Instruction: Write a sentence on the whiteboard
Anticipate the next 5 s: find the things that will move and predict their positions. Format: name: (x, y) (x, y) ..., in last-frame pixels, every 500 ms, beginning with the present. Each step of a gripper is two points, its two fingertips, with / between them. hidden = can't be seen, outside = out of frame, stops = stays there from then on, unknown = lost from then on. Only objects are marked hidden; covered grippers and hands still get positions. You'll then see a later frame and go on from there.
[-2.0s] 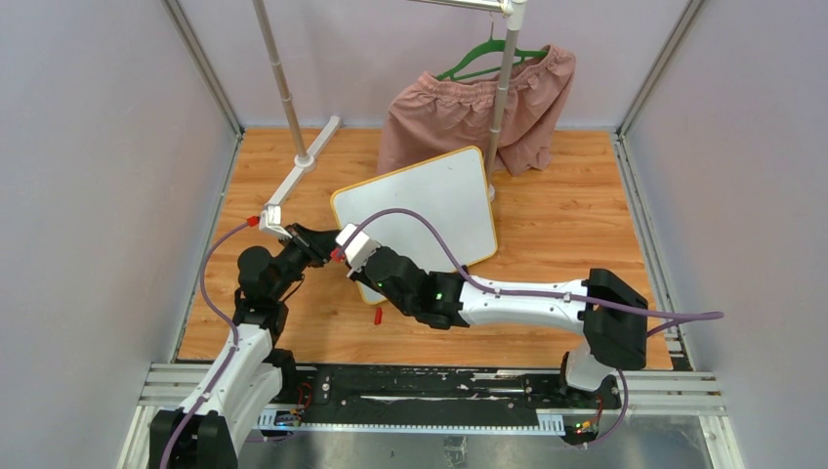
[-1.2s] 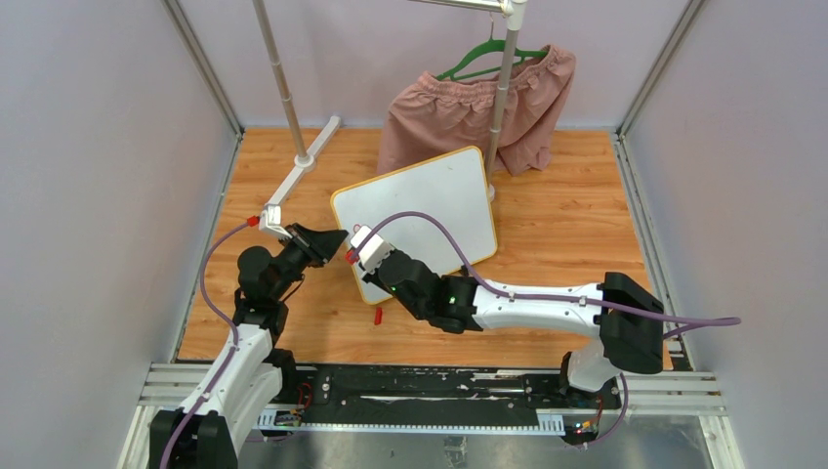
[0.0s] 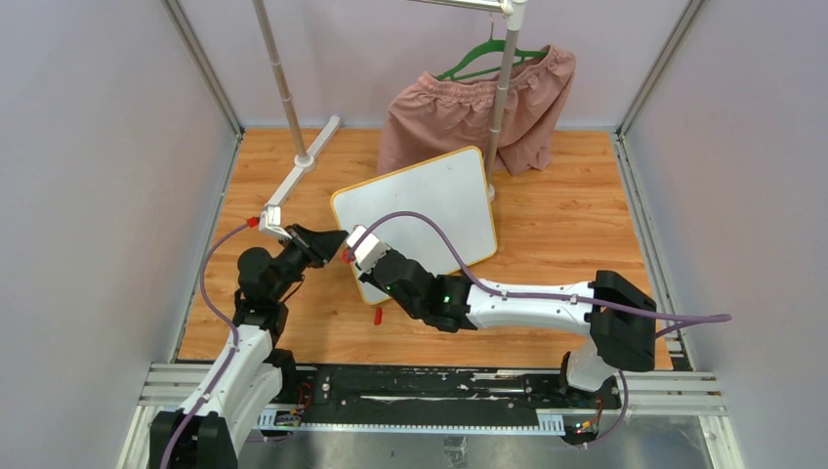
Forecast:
robot's right gripper: (373, 256)/(375, 253) (371, 256)/(374, 253) (366, 257)/(369, 254) (368, 252)/(370, 249) (394, 237)/(397, 234) (388, 243)/(390, 240) (380, 247)/(382, 244) stops

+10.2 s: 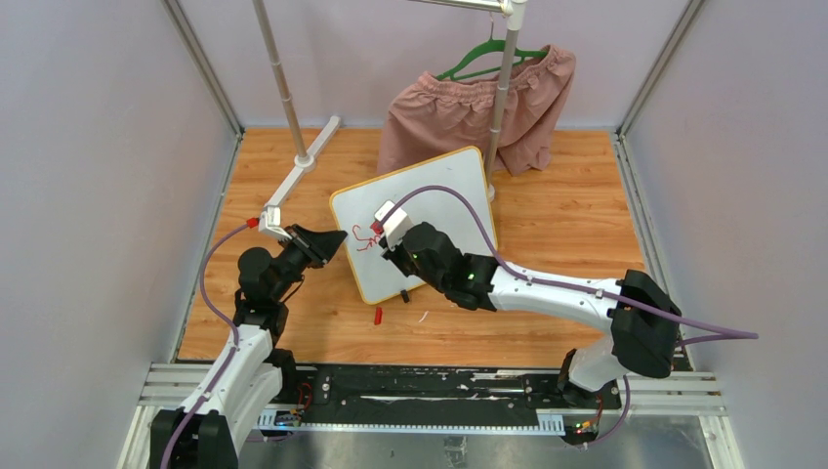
white marker pen with red tip: (391, 251) (395, 247) (407, 236) (405, 238) stops
robot's right gripper: (390, 244)/(392, 241) (391, 243)/(394, 240) (404, 227)/(407, 225) (398, 236)/(401, 234) (396, 240)/(398, 238) (395, 239)/(398, 237) (394, 237)/(396, 235) (394, 238)/(396, 236) (396, 243)/(398, 240) (397, 235)/(399, 232) (391, 234)/(394, 231)

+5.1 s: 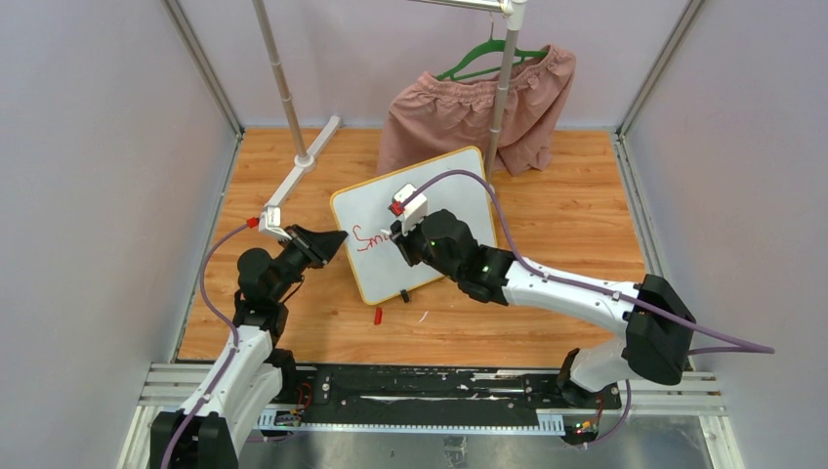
white marker pen with red tip: (399, 238) (399, 240) (400, 240) (405, 237) (406, 234) (404, 231) (404, 230) (406, 238) (410, 241) (413, 230) (414, 234)
robot's right gripper: (391, 234)/(394, 232) (392, 236)/(394, 234) (391, 237)/(393, 234) (398, 232)/(400, 230) (399, 233)/(402, 230) (397, 227)/(400, 224) (396, 227)/(399, 225) (399, 235)/(402, 233) (402, 238)/(405, 236) (405, 227)/(408, 225) (409, 231)/(412, 229)

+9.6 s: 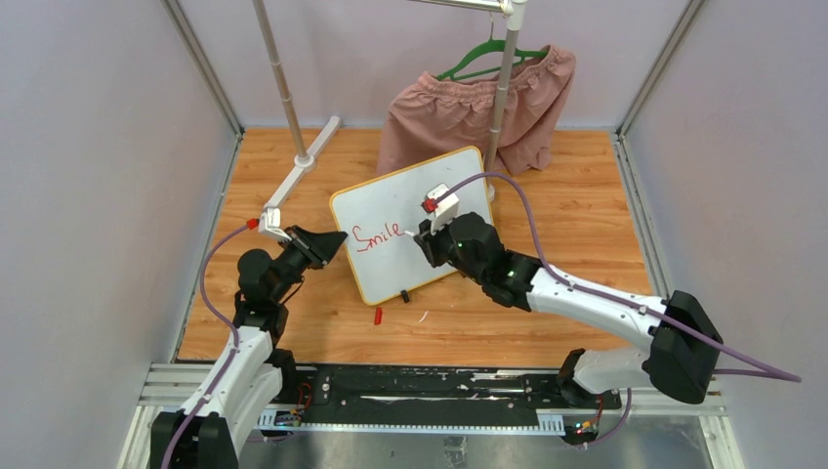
white marker pen with red tip: (422, 238) (426, 235) (428, 239) (429, 241) (427, 239) (426, 238) (426, 232) (425, 221) (426, 222) (427, 226) (429, 229)
robot's right gripper: (416, 235)/(419, 233) (425, 234)/(428, 232) (426, 236)/(429, 235) (422, 238)/(425, 236) (419, 234)/(422, 232) (418, 235)/(421, 234) (419, 227)/(422, 225) (419, 214)/(422, 212) (420, 216)/(422, 214) (422, 223)/(425, 221) (424, 230)/(427, 229)

